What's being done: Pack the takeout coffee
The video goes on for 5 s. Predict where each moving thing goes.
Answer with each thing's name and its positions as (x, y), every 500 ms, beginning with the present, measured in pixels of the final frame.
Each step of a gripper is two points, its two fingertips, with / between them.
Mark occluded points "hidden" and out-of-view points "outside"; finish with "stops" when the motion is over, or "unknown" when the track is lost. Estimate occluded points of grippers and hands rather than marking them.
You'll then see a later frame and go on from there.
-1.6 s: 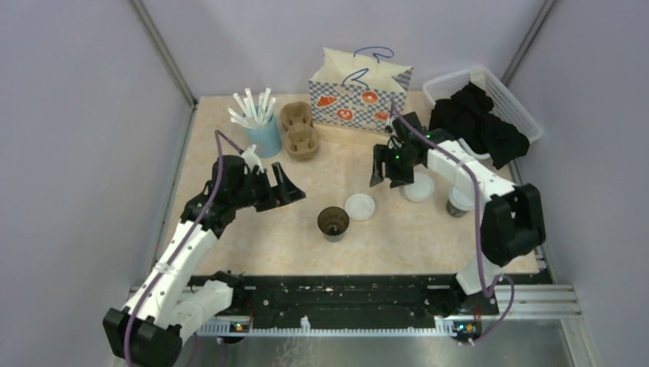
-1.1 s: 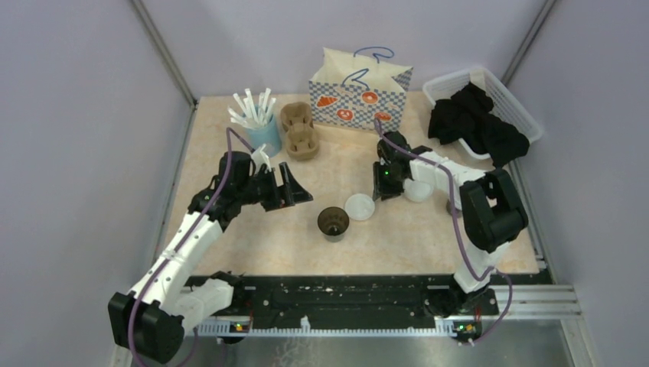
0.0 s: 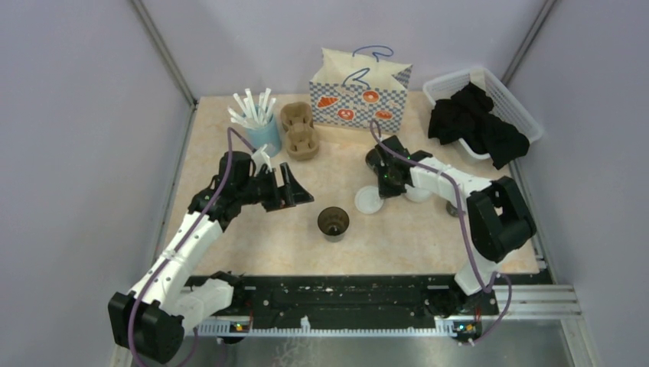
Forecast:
white plastic lid: (369, 200) (359, 194) (349, 189) (343, 185) (336, 170) (327, 160) (312, 155) (317, 153) stops
black printed outer cup: (380, 165) (378, 171) (376, 176) (372, 179) (368, 179) stops
robot's left gripper: (296, 203)/(313, 198) (330, 185)/(346, 185) (322, 178)/(335, 177) (328, 180)/(329, 180) (323, 177)/(323, 177) (320, 160)/(320, 160) stops
robot's right gripper: (382, 197)/(383, 197) (373, 172)/(373, 172) (362, 177)/(362, 177) (358, 177)/(358, 177) (355, 155)/(373, 160) (341, 150)/(341, 158) (324, 154)/(322, 162) (321, 153)/(319, 161) (320, 157)/(323, 164) (322, 152)/(319, 161) (321, 152)/(319, 160)

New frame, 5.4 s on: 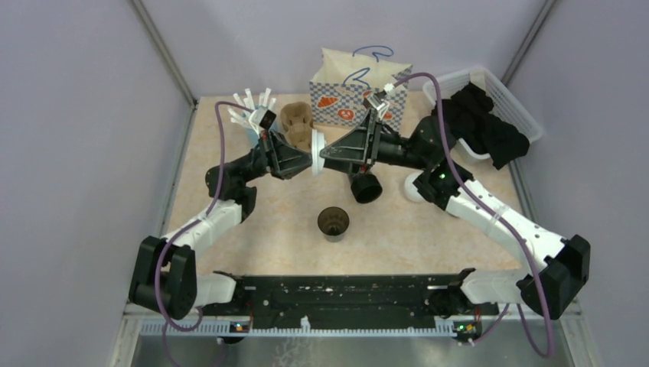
white plastic lid: (318, 152) (318, 152) (317, 151) (330, 158) (338, 173) (340, 197) (342, 221) (335, 219) stops
robot's left gripper: (317, 157)/(317, 157) (317, 156)/(317, 156) (317, 156)/(317, 156) (322, 167)/(315, 162) (305, 197)/(311, 187) (297, 214)/(307, 205) (295, 219)/(306, 211) stops
robot's right gripper: (320, 153)/(319, 162) (318, 151)/(317, 161) (318, 151)/(318, 161) (325, 154)/(325, 164) (338, 186)/(355, 187) (330, 228)/(351, 216) stops

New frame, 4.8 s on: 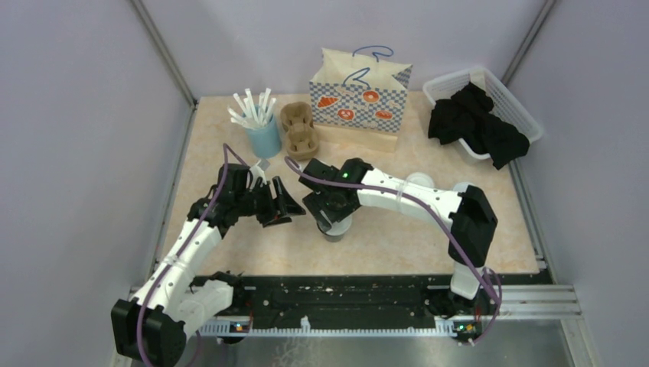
robot's left gripper: (292, 219)/(305, 211) (292, 218)/(305, 211) (292, 218)/(305, 211) (292, 219)/(305, 211) (294, 219)/(307, 211) (309, 229)/(313, 224) (311, 226)/(316, 221) stops
robot's right gripper: (328, 227)/(348, 212) (327, 227)/(347, 212) (326, 227)/(346, 212) (325, 228)/(345, 213) (320, 225)/(345, 208) (353, 216)/(363, 218) (345, 216)/(352, 218) (347, 219)/(352, 220) stops

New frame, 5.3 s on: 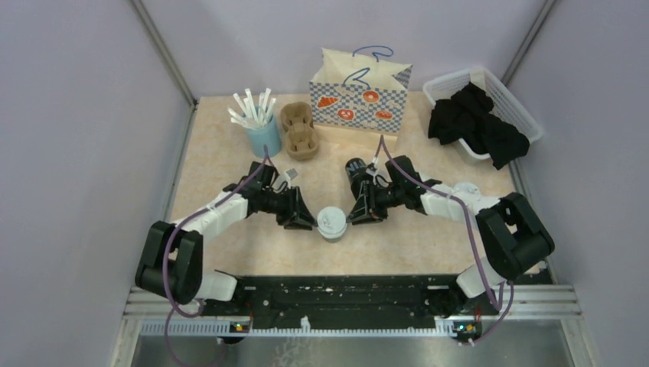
white plastic lid: (332, 221) (334, 222) (336, 222) (338, 223) (339, 224) (339, 223) (340, 223) (333, 224) (324, 226) (316, 228) (314, 227)
dark coffee cup: (332, 225) (334, 226) (336, 226) (338, 227) (339, 227) (339, 227) (340, 227) (331, 223) (319, 217) (314, 218) (311, 217)
robot's left gripper: (312, 228)/(317, 225) (305, 229)/(315, 224) (309, 220)/(321, 213) (320, 222)/(330, 215) (326, 212)/(338, 206) (318, 226)/(329, 221) (319, 236)/(329, 231) (315, 244)/(324, 239) (316, 234)/(328, 229) (306, 208)/(325, 202) (292, 207)/(312, 198)
robot's right gripper: (347, 220)/(351, 222) (351, 216)/(357, 219) (352, 215)/(363, 218) (343, 210)/(354, 213) (345, 221)/(354, 226) (347, 214)/(358, 220) (348, 216)/(356, 221) (348, 215)/(355, 220) (352, 218)/(361, 224) (344, 214)/(358, 217) (352, 190)/(371, 182)

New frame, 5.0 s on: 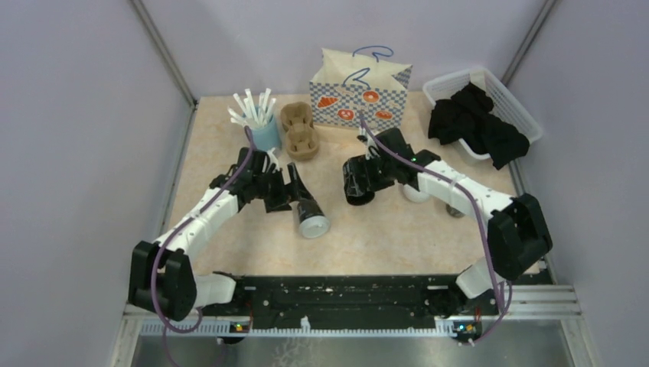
black printed outer cup: (357, 181) (356, 181) (356, 181) (356, 179) (366, 162) (375, 152) (377, 152) (377, 155) (376, 157) stops
black inner cup: (359, 188) (359, 187) (358, 186) (359, 183) (373, 164) (392, 156) (408, 157) (408, 157) (406, 157) (402, 158) (398, 158)
robot's left gripper: (292, 207)/(312, 198) (293, 212)/(312, 204) (294, 212)/(313, 204) (294, 210)/(313, 202) (297, 205)/(315, 200) (298, 200)/(315, 198) (300, 202)/(318, 199) (351, 170)/(359, 171) (351, 152)/(360, 151) (346, 150)/(363, 147) (357, 155)/(371, 152)
robot's right gripper: (349, 192)/(368, 186) (374, 206)/(383, 185) (362, 191)/(368, 173) (367, 173)/(368, 173) (399, 149)/(399, 149) (397, 159)/(398, 159) (436, 157)/(436, 157) (433, 163)/(433, 163) (419, 165)/(419, 165) (417, 162)/(417, 162) (405, 167)/(405, 167)

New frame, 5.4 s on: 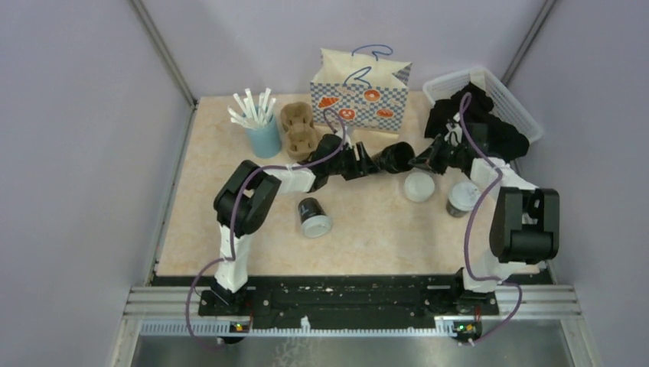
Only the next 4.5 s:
black printed outer cup: (381, 161) (372, 156) (362, 150) (361, 153) (365, 154) (369, 156) (372, 158) stops
black inner cup: (396, 158) (390, 160) (389, 172) (396, 158) (389, 157) (387, 157) (390, 157) (387, 161) (384, 164) (383, 165)
robot's left gripper: (369, 173)/(381, 170) (375, 189)/(388, 186) (345, 142)/(363, 144) (342, 141)/(360, 143) (347, 143)/(363, 144) (357, 161)/(369, 160) (372, 188)/(384, 187) (344, 140)/(361, 144) (343, 141)/(361, 145) (352, 145)/(367, 146)
robot's right gripper: (409, 163)/(409, 164) (403, 164)/(403, 164) (406, 178)/(406, 178) (405, 166)/(405, 166) (399, 162)/(399, 162) (397, 165)/(397, 165) (404, 171)/(404, 171) (396, 179)/(396, 179) (395, 173)/(395, 174) (395, 173)/(395, 173)

